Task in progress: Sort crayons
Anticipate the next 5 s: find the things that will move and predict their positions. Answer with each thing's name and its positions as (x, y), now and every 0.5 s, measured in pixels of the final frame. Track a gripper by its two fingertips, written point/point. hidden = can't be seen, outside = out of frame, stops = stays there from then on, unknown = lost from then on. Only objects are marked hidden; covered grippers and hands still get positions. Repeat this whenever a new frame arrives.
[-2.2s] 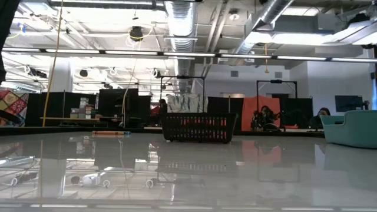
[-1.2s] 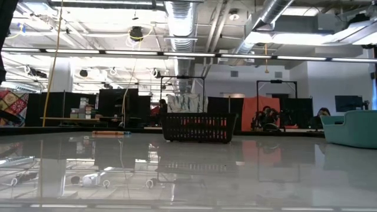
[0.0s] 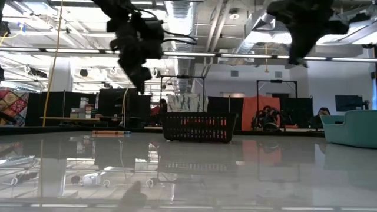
dark blue crayon: (299, 60) (339, 74) hidden hidden hidden hidden hidden hidden hidden hidden hidden
blue crayon: (118, 132) (118, 132) (118, 132) (118, 132) (118, 132) (118, 132) (118, 132) (119, 132) (123, 132) (127, 131) (127, 131)
robot's left gripper: (143, 93)/(140, 88) (122, 95)/(119, 92) (112, 105)/(109, 104) (110, 106)/(109, 105) (108, 118)/(106, 118) (105, 129)/(103, 129) (106, 129)/(105, 128) (104, 132)/(103, 132) (110, 128)/(108, 127) (116, 128)/(114, 127) (111, 137)/(109, 137)
robot's right gripper: (294, 63)/(294, 63) (337, 82)/(337, 82) (357, 103)/(358, 103) (357, 113)/(367, 114) (333, 94)/(342, 96) (329, 91)/(338, 93) (329, 91)/(337, 92) (328, 90)/(336, 92) stops

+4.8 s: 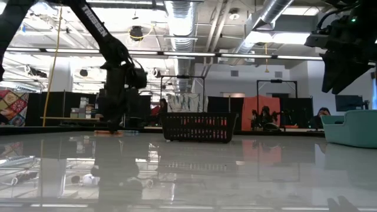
orange crayon: (109, 132) (108, 132) (165, 95) (181, 96) (197, 98) hidden hidden hidden hidden hidden hidden
robot's left gripper: (113, 133)/(111, 133) (112, 137)/(112, 137) (171, 92)/(171, 92) (200, 86)/(200, 86) (210, 95)/(210, 95) (212, 95)/(213, 93) (192, 102)/(193, 100) (152, 115)/(154, 113) (129, 118)/(129, 118) (123, 129)/(122, 130) (131, 127)/(129, 128)
robot's right gripper: (326, 91)/(333, 92) (325, 91)/(332, 92) (322, 90)/(330, 91) (315, 88)/(322, 90) (313, 87)/(321, 90) (312, 87)/(320, 89) (312, 87)/(320, 89) (312, 86)/(320, 88) (309, 84)/(316, 86) stops

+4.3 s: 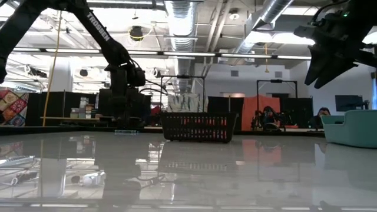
blue crayon: (127, 131) (126, 131) (125, 131) (125, 131) (124, 131) (140, 108) (169, 39) (179, 16) hidden hidden hidden
robot's left gripper: (122, 128)/(121, 128) (128, 128)/(126, 129) (132, 129)/(130, 130) (126, 136)/(124, 137) (123, 138)/(123, 138) (150, 106)/(150, 106) (178, 32)/(178, 32) (188, 5)/(188, 5) outside outside outside
robot's right gripper: (307, 84)/(315, 86) (308, 85)/(316, 87) (308, 85)/(316, 87) (309, 85)/(316, 88) (305, 86)/(313, 88) (274, 69)/(280, 74) (222, 29)/(226, 38) (200, 13)/(205, 27) outside/(195, 12) outside/(195, 3) outside

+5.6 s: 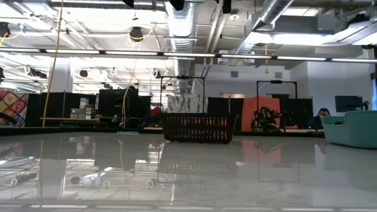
blue crayon: hidden hidden hidden hidden (213, 8) (285, 45) hidden hidden hidden hidden hidden
robot's left gripper: outside outside outside outside (192, 6)/outside (179, 57)/(179, 52) (179, 63)/(179, 57) (178, 65)/(178, 59) (171, 75)/(172, 71) (135, 115)/(138, 116) (128, 121)/(135, 120)
robot's right gripper: outside outside outside outside (212, 9)/(212, 9) (282, 50)/(282, 50) (333, 81)/(333, 81) (362, 108)/(363, 108) (354, 112)/(368, 113) (328, 98)/(341, 100) (323, 95)/(335, 97)

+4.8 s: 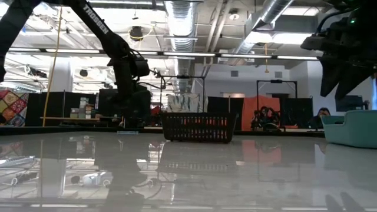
robot's left gripper: (129, 121)/(135, 120) (135, 122)/(140, 122) (125, 127)/(126, 129) (127, 132)/(127, 133) (132, 133)/(132, 135) (135, 130)/(136, 128) (133, 127)/(135, 127) (132, 130)/(134, 131) (128, 126)/(131, 125) (142, 121)/(143, 121) (134, 125)/(135, 125)
robot's right gripper: (324, 95)/(336, 97) (320, 94)/(331, 95) (317, 93)/(328, 95) (315, 93)/(326, 95) (315, 93)/(325, 95) (312, 92)/(323, 94) (311, 93)/(321, 95) (308, 94)/(319, 95) (308, 94)/(319, 95) (300, 95)/(310, 96) (297, 94)/(307, 96)

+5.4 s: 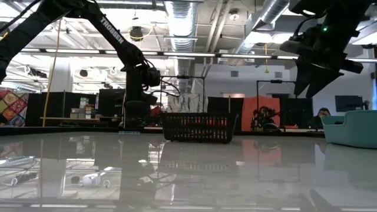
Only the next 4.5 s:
robot's left gripper: (133, 127)/(133, 128) (127, 133)/(127, 134) (134, 130)/(134, 132) (135, 130)/(135, 131) (127, 120)/(128, 118) (141, 117)/(144, 116) (126, 117)/(130, 116) (117, 121)/(128, 117) (117, 128)/(127, 124) (117, 128)/(127, 126)
robot's right gripper: (296, 94)/(306, 96) (295, 94)/(305, 96) (295, 94)/(305, 96) (295, 94)/(305, 96) (296, 94)/(305, 96) (288, 92)/(297, 95) (233, 63)/(239, 70) (196, 53)/(200, 61) (164, 51)/(169, 59) (157, 73)/(162, 80)

